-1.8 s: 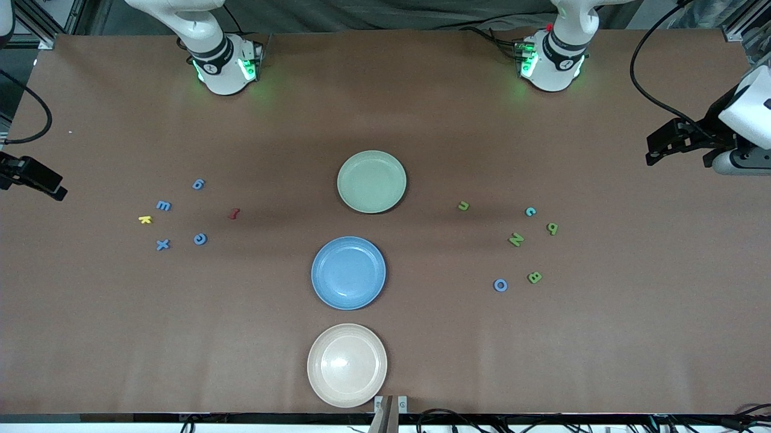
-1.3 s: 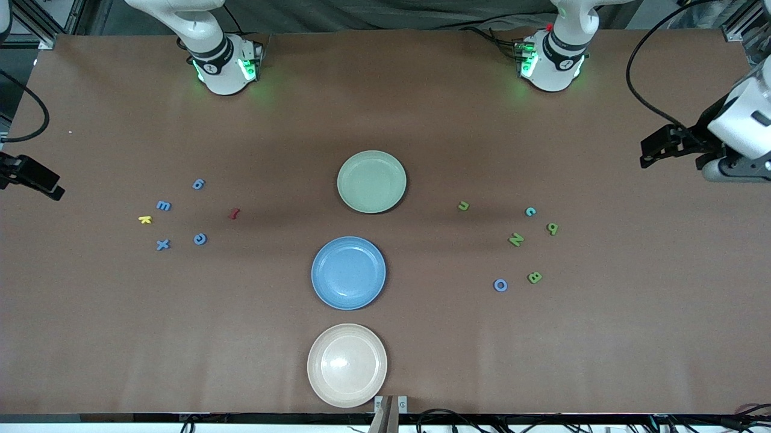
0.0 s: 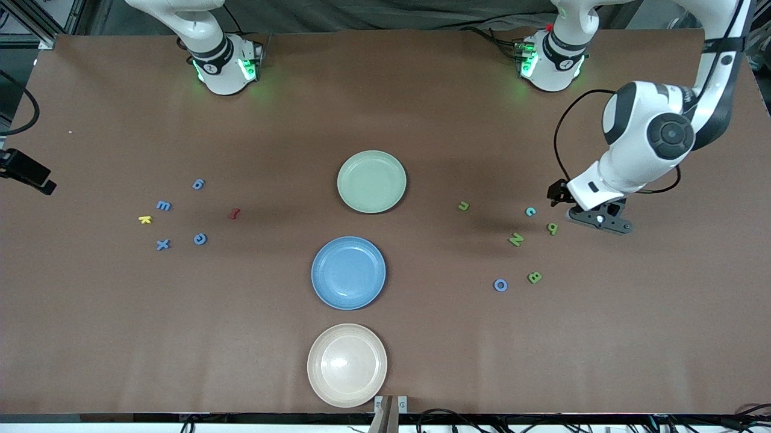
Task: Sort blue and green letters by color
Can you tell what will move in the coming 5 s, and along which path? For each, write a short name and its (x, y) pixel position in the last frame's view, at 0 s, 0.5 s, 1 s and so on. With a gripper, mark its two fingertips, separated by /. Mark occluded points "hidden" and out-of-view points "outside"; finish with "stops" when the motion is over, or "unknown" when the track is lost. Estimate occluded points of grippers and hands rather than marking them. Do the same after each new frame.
robot's left gripper: (554, 204)/(591, 214) (542, 211)/(574, 223) (546, 217)/(576, 230) (546, 219)/(574, 232) (550, 222)/(574, 233) (546, 222)/(570, 232) (549, 225)/(563, 231) (546, 228)/(555, 232) (533, 229)/(542, 232) (476, 210)/(485, 212) (427, 188)/(436, 190)
robot's right gripper: outside/(50, 190) (2, 179)/(52, 190) (24, 181)/(74, 185) (35, 179)/(84, 181) (43, 169)/(91, 171) stops

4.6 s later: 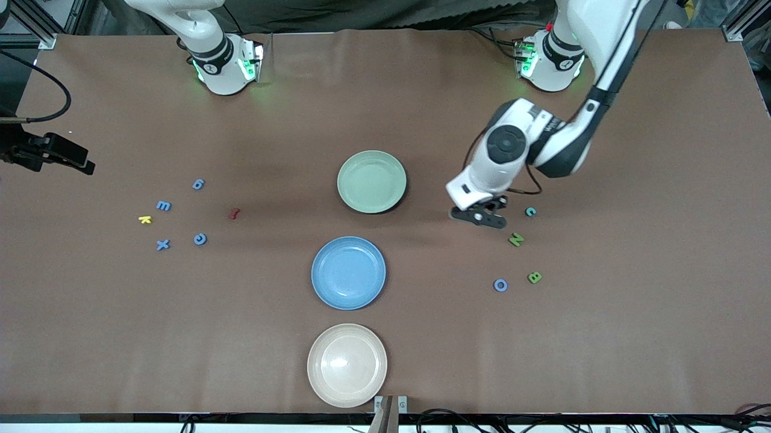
robot's left gripper: (468, 207)/(477, 209) (418, 184)/(428, 185) (383, 162)/(392, 163) (368, 168)/(377, 168) (359, 176)/(383, 174) (411, 213)/(445, 214) (446, 217)/(479, 221) (441, 191)/(471, 198) (445, 194)/(473, 202) (450, 199)/(478, 209) (451, 197)/(475, 207)

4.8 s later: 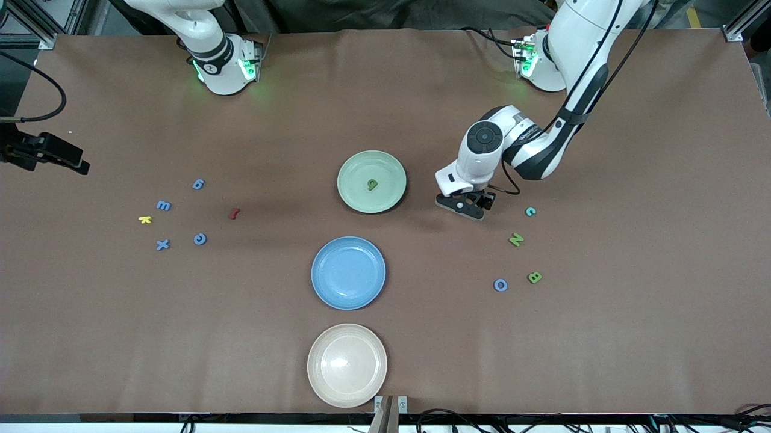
robot's left gripper: (451, 198)/(476, 208) (451, 198)/(475, 207) (453, 200)/(472, 207) (457, 204)/(464, 208) (447, 209)/(456, 211) (402, 193)/(411, 195) (374, 170)/(392, 173) (409, 198)/(443, 201) (479, 222)/(512, 231) (506, 227)/(536, 243) (500, 224)/(527, 241)

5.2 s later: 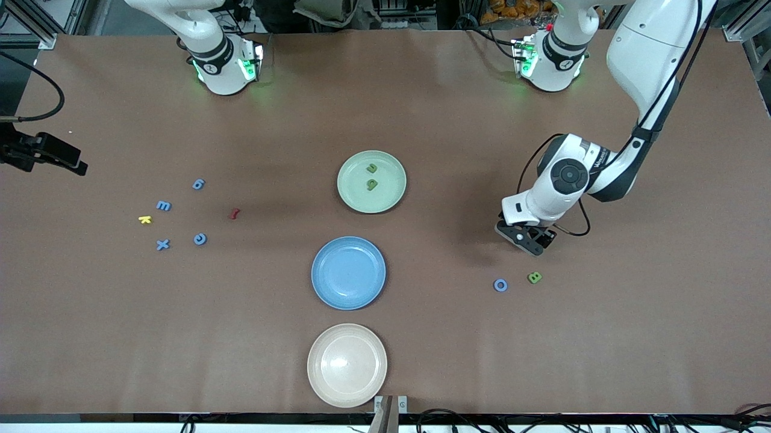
robot's left gripper: (506, 226)/(531, 243) (506, 231)/(528, 246) (510, 240)/(520, 246) (456, 224)/(467, 229) (381, 178)/(393, 181) (373, 173)/(397, 176) (428, 220)/(461, 227) (497, 244)/(526, 262) (527, 254)/(554, 276) (527, 257)/(552, 280) (528, 260)/(553, 283)
robot's right gripper: (35, 167)/(84, 170) (36, 167)/(84, 171) (36, 168)/(85, 171) (35, 168)/(84, 171) (34, 168)/(83, 171) (33, 169)/(81, 172) (37, 172)/(85, 176) (38, 175)/(86, 179) (41, 177)/(90, 180) (44, 177)/(92, 180) (60, 203)/(104, 207)

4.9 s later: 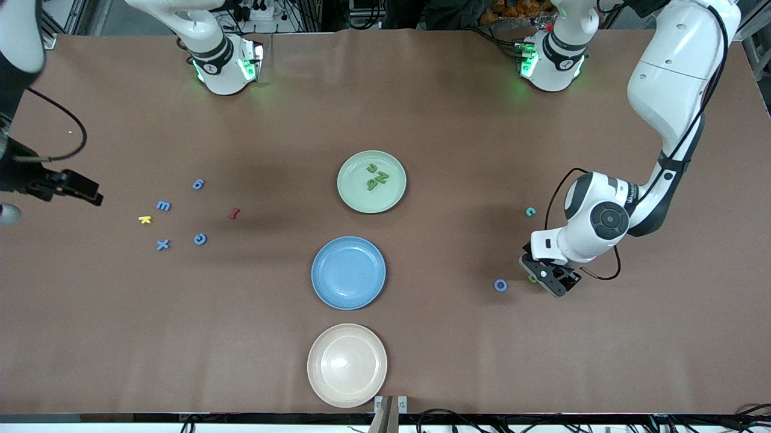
green letter B: (534, 278) hidden hidden hidden hidden hidden hidden hidden (373, 174) stops
robot's left gripper: (529, 260)/(553, 283) (527, 265)/(550, 286) (528, 274)/(544, 288) (530, 279)/(538, 285) (485, 257)/(495, 261) (412, 208)/(422, 210) (376, 173)/(385, 173) (369, 175)/(389, 174) (405, 222)/(440, 222) (483, 248)/(523, 252) (555, 241)/(600, 247)
robot's right gripper: (55, 199)/(100, 203) (100, 211)/(135, 218) (138, 192)/(164, 208) (164, 183)/(184, 202) (179, 178)/(199, 196) (187, 176)/(205, 193) (190, 177)/(206, 192) (194, 183)/(202, 190) (195, 183)/(200, 188) (187, 189)/(192, 195) (203, 213)/(211, 217)

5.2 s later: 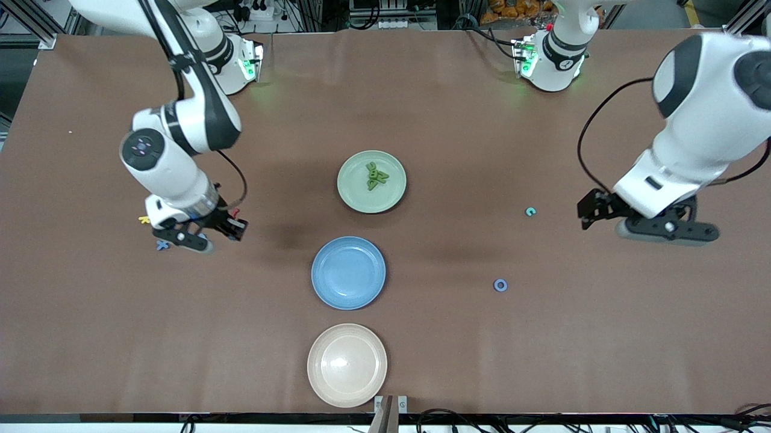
robot's left gripper: (584, 228)/(632, 233) (625, 181)/(677, 183) (641, 162)/(693, 163) (650, 150)/(703, 151) (649, 149)/(702, 149) (649, 149)/(702, 150) (649, 149)/(701, 149) (648, 150)/(700, 150) (644, 151)/(695, 151) stops
robot's right gripper: (228, 233)/(237, 236) (282, 279)/(292, 280) (328, 275)/(338, 275) (330, 267)/(355, 271) (271, 275)/(301, 286) (191, 262)/(217, 277) (176, 238)/(200, 254) (184, 234)/(207, 248) (193, 235)/(209, 245) (197, 239)/(205, 244) (195, 241)/(204, 247)

